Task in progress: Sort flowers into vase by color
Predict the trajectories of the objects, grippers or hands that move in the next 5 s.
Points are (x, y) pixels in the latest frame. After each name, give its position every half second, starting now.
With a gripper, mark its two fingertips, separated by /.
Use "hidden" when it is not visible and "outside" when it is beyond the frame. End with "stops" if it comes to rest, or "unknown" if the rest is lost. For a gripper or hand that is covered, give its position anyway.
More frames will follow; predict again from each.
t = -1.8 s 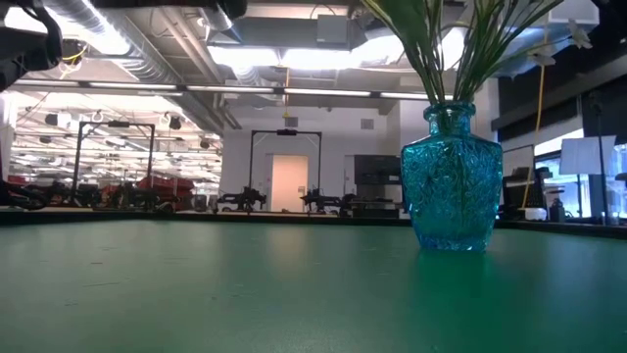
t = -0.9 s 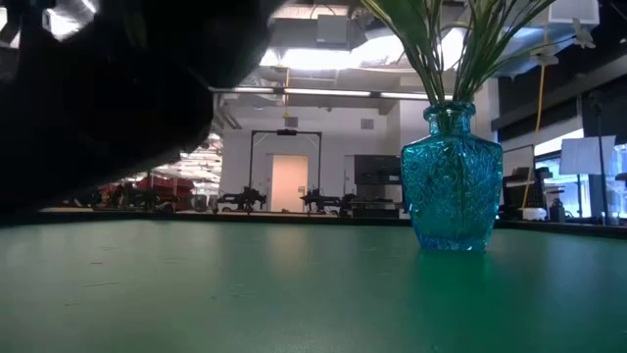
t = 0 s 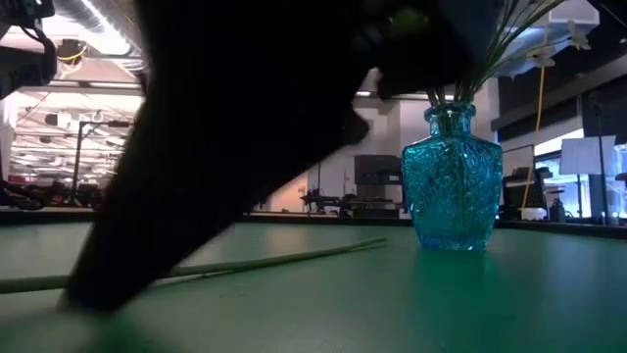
flower with long green stem: (176, 272) (231, 268) hidden hidden hidden hidden hidden hidden hidden hidden hidden
robot's right gripper: (103, 233)/(128, 207) outside outside outside outside outside outside outside outside outside outside

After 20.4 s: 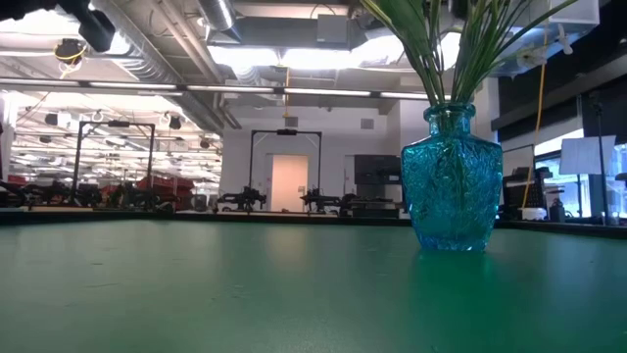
robot's left gripper: outside outside outside outside outside outside outside (136, 44)/(135, 44) (146, 72)/(146, 71) stops
robot's right gripper: outside outside outside outside outside outside outside (509, 27)/(509, 28) (507, 81)/(506, 81) (503, 85)/(503, 86) (503, 85)/(503, 86)

